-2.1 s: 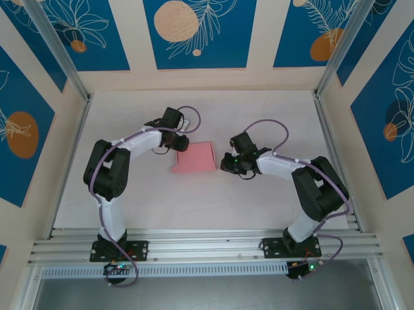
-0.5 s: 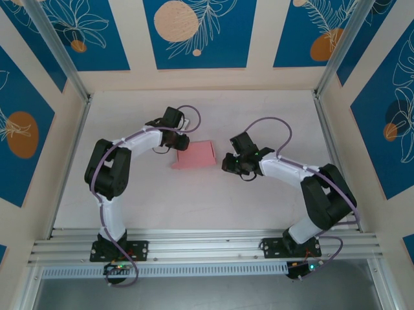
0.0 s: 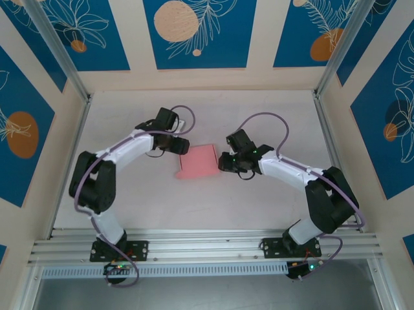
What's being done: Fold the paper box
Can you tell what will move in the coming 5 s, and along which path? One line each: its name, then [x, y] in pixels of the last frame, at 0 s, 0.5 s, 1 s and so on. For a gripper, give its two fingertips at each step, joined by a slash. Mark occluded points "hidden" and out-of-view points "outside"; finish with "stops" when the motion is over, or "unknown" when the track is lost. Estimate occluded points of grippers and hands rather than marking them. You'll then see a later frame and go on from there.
pink paper box: [199, 161] [199, 161] [201, 161] [200, 161] [197, 162] [196, 160] [194, 158] [190, 155] [186, 152] stops
robot's left gripper: [174, 145]/[186, 149] [171, 172]/[185, 176] [179, 170]/[191, 174] [176, 174]/[190, 179] [181, 179]/[194, 183] [178, 175]/[192, 179] [169, 152]/[179, 153] [171, 151]/[174, 151] stops
robot's right gripper: [221, 165]/[225, 165] [217, 163]/[222, 164] [214, 165]/[221, 166] [213, 165]/[218, 166] [211, 166]/[217, 167] [211, 167]/[219, 168] [214, 156]/[227, 158] [207, 154]/[217, 159] [201, 152]/[208, 158] [200, 151]/[207, 157] [197, 147]/[204, 153]

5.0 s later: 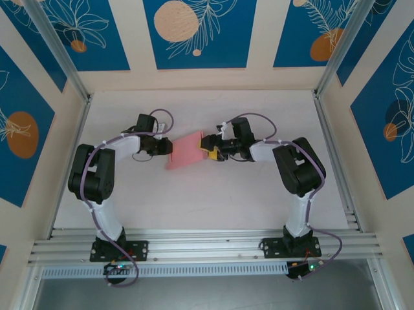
pink paper box: [188, 150] [190, 152] [201, 155] [203, 158] [200, 163] [199, 166] [197, 169] stops
robot's left gripper: [170, 151]/[172, 150] [163, 152]/[174, 152] [188, 154]/[199, 176] [194, 156]/[199, 171] [194, 160]/[197, 170] [194, 168]/[195, 176] [194, 170]/[195, 178] [194, 168]/[196, 177] [194, 165]/[196, 175] [193, 164]/[195, 173] [193, 160]/[197, 174]
robot's right gripper: [197, 147]/[204, 153] [198, 146]/[203, 151] [206, 149]/[209, 157] [207, 153]/[211, 161] [210, 154]/[216, 166] [229, 154]/[238, 156] [220, 163]/[229, 161] [214, 161]/[217, 160] [215, 159]/[216, 159] [214, 156]/[214, 156] [214, 156]/[215, 156]

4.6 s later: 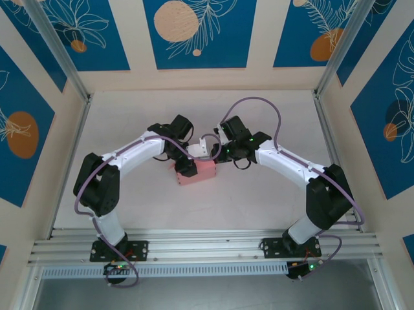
pink paper box: [195, 169] [195, 169] [195, 169] [195, 169] [194, 170] [193, 170] [192, 173] [193, 176] [194, 178] [194, 177] [194, 172]
robot's left gripper: [194, 164]/[195, 173] [192, 158]/[197, 173] [174, 148]/[184, 159] [166, 159]/[171, 164] [170, 166]/[171, 167] [170, 167]/[170, 167] [166, 167]/[172, 168] [159, 170]/[169, 172] [164, 174]/[172, 177] [167, 174]/[168, 174] [173, 169]/[173, 169]

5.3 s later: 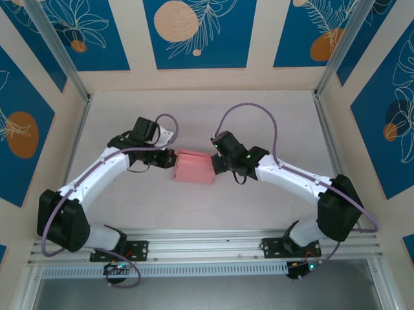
robot's left gripper: [176, 162]/[176, 162] [180, 164]/[180, 164] [182, 162]/[182, 162] [182, 162]/[182, 162] [182, 162]/[182, 162] [183, 162]/[183, 162] [182, 159]/[183, 160] [176, 151]/[184, 156] [178, 155]/[183, 158] [181, 157]/[181, 157] [181, 159]/[181, 159]
robot's right gripper: [218, 159]/[218, 159] [220, 161]/[221, 160] [213, 161]/[224, 158] [213, 164]/[226, 162] [212, 167]/[226, 164] [211, 172]/[226, 169] [211, 172]/[225, 169] [211, 171]/[225, 169] [211, 171]/[224, 169] stops

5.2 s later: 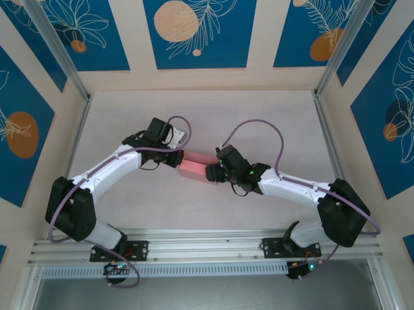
robot's left gripper: [182, 159]/[182, 159] [181, 159]/[181, 159] [182, 159]/[182, 159] [182, 160]/[182, 160] [183, 159]/[183, 159] [183, 159]/[183, 159] [182, 159]/[182, 159] [182, 159]/[182, 159] [179, 160]/[183, 161] [169, 165]/[186, 169] [171, 175]/[191, 180]
robot's right gripper: [209, 171]/[221, 169] [209, 170]/[221, 168] [209, 169]/[221, 168] [209, 169]/[221, 167] [208, 174]/[225, 171] [216, 155]/[234, 156] [214, 156]/[231, 159] [213, 160]/[227, 164] [212, 165]/[223, 169] stops

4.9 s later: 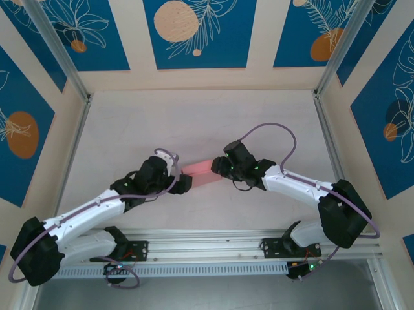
pink paper box: [202, 174] [202, 174] [202, 174] [202, 174] [203, 174] [203, 174] [202, 174] [199, 181] [197, 188] stops
robot's left gripper: [171, 174]/[190, 179] [172, 168]/[187, 169] [176, 170]/[184, 169] [179, 170]/[183, 169] [180, 169]/[183, 169] [180, 169]/[183, 169] [180, 169]/[182, 169] [177, 172]/[178, 172] [173, 182]/[176, 182] stops
robot's right gripper: [215, 166]/[224, 169] [215, 166]/[224, 169] [214, 166]/[223, 169] [216, 161]/[228, 164] [218, 162]/[223, 164] [221, 164]/[226, 167] [220, 165]/[224, 167] [217, 174]/[220, 175] [216, 187]/[224, 187] [210, 187]/[226, 177] [204, 193]/[218, 176]

